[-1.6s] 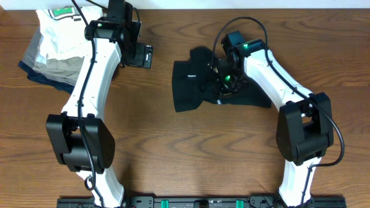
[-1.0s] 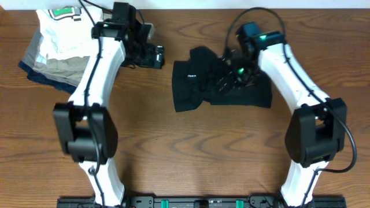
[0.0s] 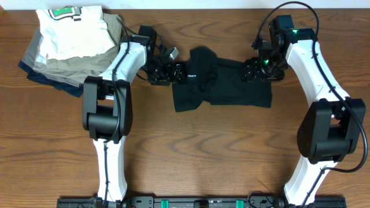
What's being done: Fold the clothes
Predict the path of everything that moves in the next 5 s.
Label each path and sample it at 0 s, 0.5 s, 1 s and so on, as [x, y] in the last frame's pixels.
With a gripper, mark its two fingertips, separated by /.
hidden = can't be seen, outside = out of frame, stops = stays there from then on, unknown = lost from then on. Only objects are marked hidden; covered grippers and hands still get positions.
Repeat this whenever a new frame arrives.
black garment with white label: [219, 82] [223, 82] [225, 82] [211, 80] [203, 78] [212, 74] [230, 80] [231, 79] [231, 79] stops
robot's left gripper: [170, 84]/[186, 83] [172, 84]/[186, 79] [185, 87]/[185, 87] [167, 81]/[167, 81] [162, 77]/[163, 77] [197, 60]/[197, 61] [239, 84]/[240, 84] [243, 81]/[244, 81] [240, 61]/[264, 74] [162, 29]/[190, 29] [147, 41]/[174, 40]
robot's right gripper: [243, 80]/[261, 80] [243, 81]/[261, 81] [243, 81]/[261, 81] [250, 76]/[250, 76] [239, 90]/[239, 90] [234, 89]/[234, 89] [234, 88]/[234, 88] [286, 56]/[286, 56] [296, 55]/[296, 55] [253, 66]/[266, 68] [243, 69]/[243, 69]

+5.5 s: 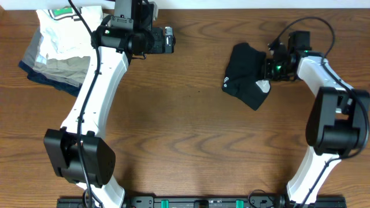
black garment with white label: [247, 76] [247, 76] [247, 76] [247, 76] [248, 77] [248, 76] [247, 75] [245, 71] [216, 64] stops
robot's left gripper: [146, 42]/[173, 41] [147, 45]/[174, 46] [145, 44]/[172, 46] [145, 45]/[172, 46] [147, 46]/[174, 48] [188, 55]/[213, 67] [227, 69]/[249, 84] [208, 68]/[229, 80] [147, 52]/[170, 58] [182, 58]/[205, 50] [187, 82]/[207, 65]
robot's right gripper: [259, 75]/[259, 75] [269, 70]/[280, 72] [257, 67]/[259, 67] [249, 75]/[249, 75] [261, 81]/[261, 81] [270, 56]/[287, 60] [290, 45]/[308, 51] [291, 46]/[309, 52] stops

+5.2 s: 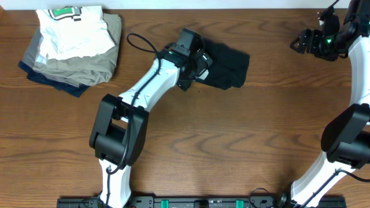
black garment with white label: [216, 64] [217, 64] [218, 64] [210, 58] [174, 39] [142, 28] [116, 27] [90, 27] [79, 27] stops
robot's left gripper: [191, 81]/[209, 63] [193, 86]/[208, 68] [204, 77]/[210, 70] [200, 67]/[201, 67] [169, 44]/[170, 43] [127, 15]/[128, 14] [68, 3]/[68, 2] [76, 35]/[76, 32] [67, 59]/[75, 43] [50, 77]/[73, 54] [54, 86]/[78, 64]
robot's right gripper: [291, 45]/[311, 51] [291, 45]/[311, 51] [291, 46]/[311, 51] [292, 46]/[312, 51] [292, 45]/[313, 51] [292, 46]/[313, 51] [286, 47]/[307, 52] [275, 48]/[296, 52] [275, 48]/[297, 51] [274, 27]/[299, 27] outside/[269, 9]

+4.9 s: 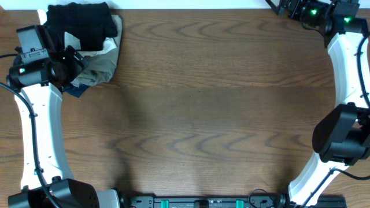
robot's left gripper: [54, 86]/[77, 64] [54, 86]/[78, 64] [54, 86]/[78, 64] [54, 86]/[78, 64] [54, 86]/[78, 64] [54, 86]/[78, 64] [54, 86]/[78, 64] [54, 86]/[78, 64] [50, 79]/[74, 56] [79, 97]/[108, 87] [92, 114]/[121, 109]
robot's right gripper: outside/[278, 4] [258, 5]/[266, 15] [274, 2]/outside [299, 16]/[347, 7] [275, 92]/[312, 86] [273, 110]/[307, 109] [270, 117]/[302, 116] stops

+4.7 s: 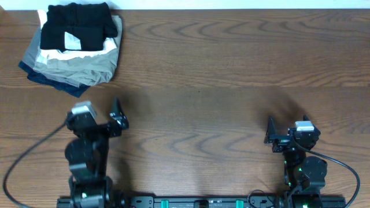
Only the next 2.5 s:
robot's left gripper: [88, 107]/[117, 100] [92, 118]/[121, 111] [90, 123]/[118, 114] stops

